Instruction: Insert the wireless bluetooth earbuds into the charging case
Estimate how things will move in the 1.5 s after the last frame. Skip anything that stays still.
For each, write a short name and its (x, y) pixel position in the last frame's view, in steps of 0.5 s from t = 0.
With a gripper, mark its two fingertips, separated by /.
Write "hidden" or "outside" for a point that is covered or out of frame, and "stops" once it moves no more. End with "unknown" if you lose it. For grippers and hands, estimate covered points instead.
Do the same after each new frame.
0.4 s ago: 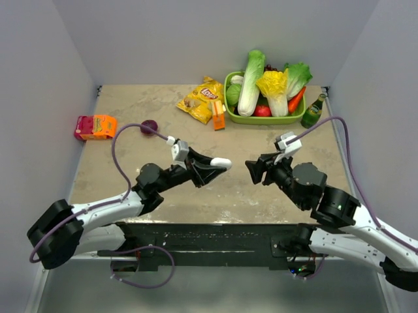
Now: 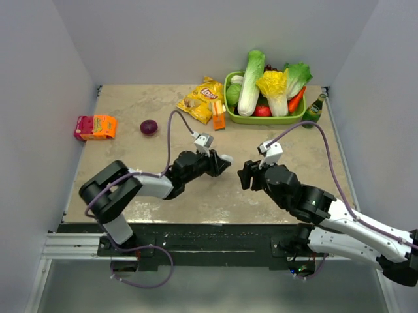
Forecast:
robot's left gripper: (226, 160)/(230, 162) (225, 158)/(229, 159) (207, 157)/(224, 159) (181, 152)/(201, 146)

